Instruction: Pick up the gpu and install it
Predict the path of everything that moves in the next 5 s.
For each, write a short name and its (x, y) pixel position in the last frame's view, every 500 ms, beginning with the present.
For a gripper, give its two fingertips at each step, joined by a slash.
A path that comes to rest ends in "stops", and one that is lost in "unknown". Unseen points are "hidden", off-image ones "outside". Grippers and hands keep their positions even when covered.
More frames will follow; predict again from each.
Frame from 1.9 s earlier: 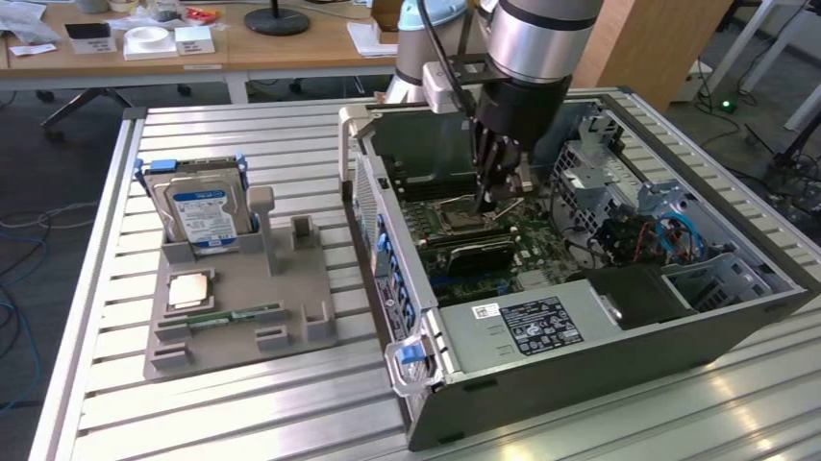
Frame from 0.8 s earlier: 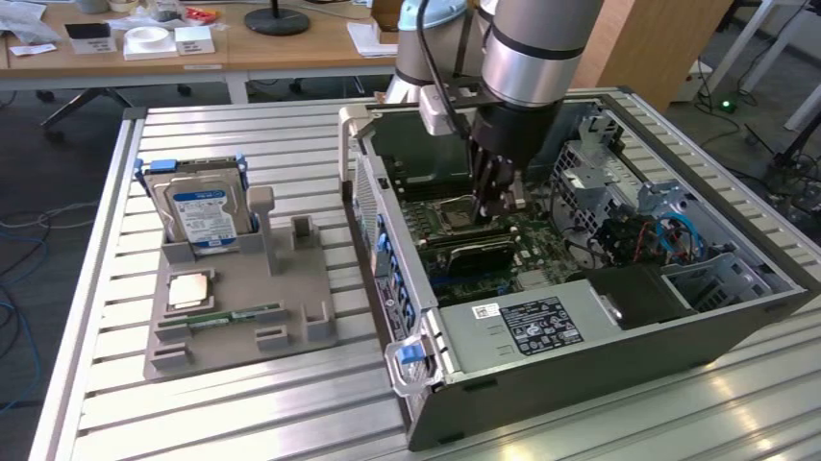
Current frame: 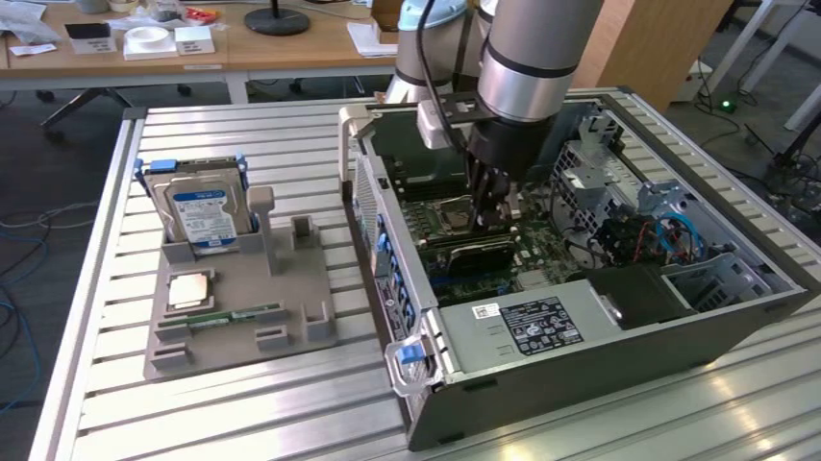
gripper: (477, 230)/(477, 231) (475, 235)/(476, 235) (475, 235)/(475, 235) (472, 235)/(472, 235) (469, 238)/(469, 238) stops

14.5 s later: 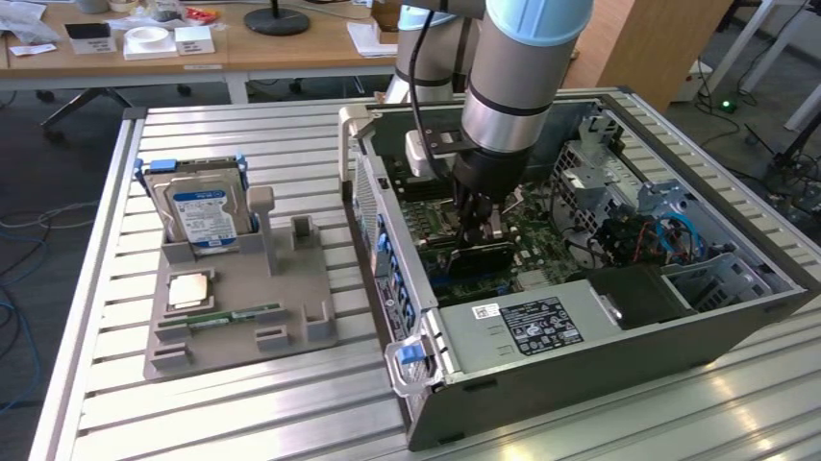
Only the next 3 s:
gripper: (464, 246)/(464, 247) (464, 246)/(464, 247) (464, 246)/(464, 247) (464, 245)/(464, 245) (466, 238)/(466, 239) (468, 230)/(469, 230) (471, 221)/(471, 222)

